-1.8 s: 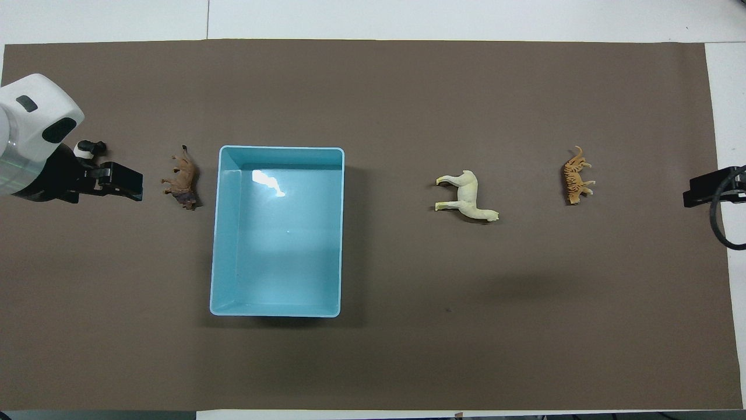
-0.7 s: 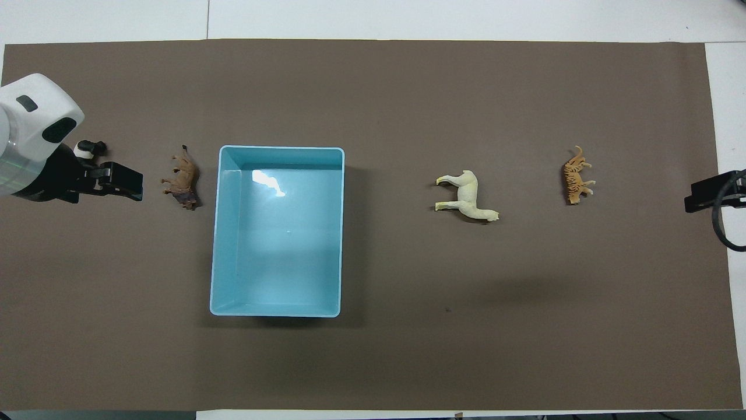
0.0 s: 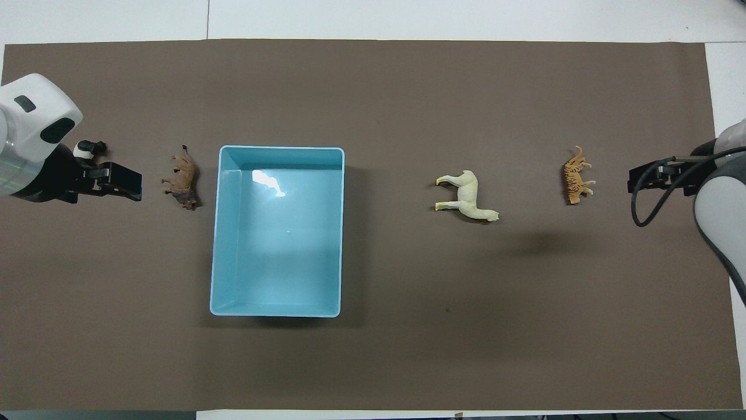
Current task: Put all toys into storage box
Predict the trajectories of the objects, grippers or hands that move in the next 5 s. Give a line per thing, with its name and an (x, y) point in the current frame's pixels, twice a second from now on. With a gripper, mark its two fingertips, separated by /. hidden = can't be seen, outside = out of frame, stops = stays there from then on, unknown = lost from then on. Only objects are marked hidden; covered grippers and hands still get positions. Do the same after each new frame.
brown toy lion: (182, 180) (182, 180) (182, 180) (182, 179) (182, 174) (212, 170) (278, 195) (297, 205) hidden (297, 205) (292, 203)
orange toy tiger: (577, 176) (577, 176) (577, 176) (577, 176) (576, 176) (582, 162) (553, 148) (428, 171) hidden hidden (312, 257)
robot's left gripper: (131, 191)/(71, 194) (141, 168)/(92, 182) (185, 180)/(150, 201) (196, 191)/(169, 206) (175, 175)/(158, 185) (223, 175)/(205, 185) (274, 193)/(237, 211) (146, 161)/(96, 172) (76, 154)/(28, 155) (85, 152)/(39, 152) (100, 163)/(57, 161)
robot's right gripper: (664, 182)/(615, 180) (622, 168)/(578, 168) (603, 167)/(562, 167) (597, 168)/(557, 168) (574, 171)/(559, 172) (573, 168)/(559, 169) (592, 132)/(573, 131) (428, 170)/(407, 165) (300, 222)/(281, 217) (290, 229)/(265, 222) (347, 212)/(298, 196)

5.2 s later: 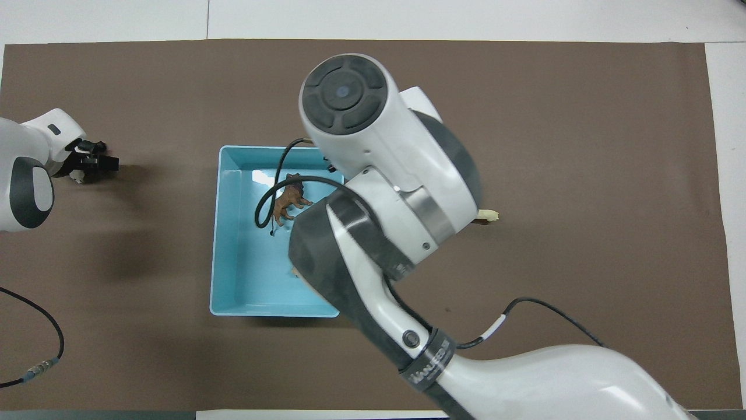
black and white toy panda: (84, 161) (84, 161) (131, 152) (219, 177) (267, 207) (272, 210) hidden hidden hidden (273, 211) (273, 211)
cream toy llama: (466, 197) hidden (466, 197) (464, 193) (460, 183) hidden hidden hidden hidden (316, 226) (316, 226)
robot's left gripper: (105, 165)/(63, 163) (98, 161)/(75, 163) (134, 143)/(123, 148) (262, 190)/(253, 196) (265, 180)/(224, 207) (146, 192)/(88, 211) (120, 191)/(60, 199) (126, 192)/(66, 199) (118, 194)/(57, 202) (122, 194)/(61, 201) (123, 195)/(62, 199)
robot's right gripper: (402, 184)/(350, 171) (480, 156)/(436, 149) (484, 194)/(443, 193) (480, 195)/(450, 195) (464, 181)/(445, 179) (351, 196)/(327, 190) (286, 228)/(264, 223) (303, 221)/(267, 213) (393, 173)/(340, 148) (591, 97)/(531, 93) (691, 105)/(633, 110)

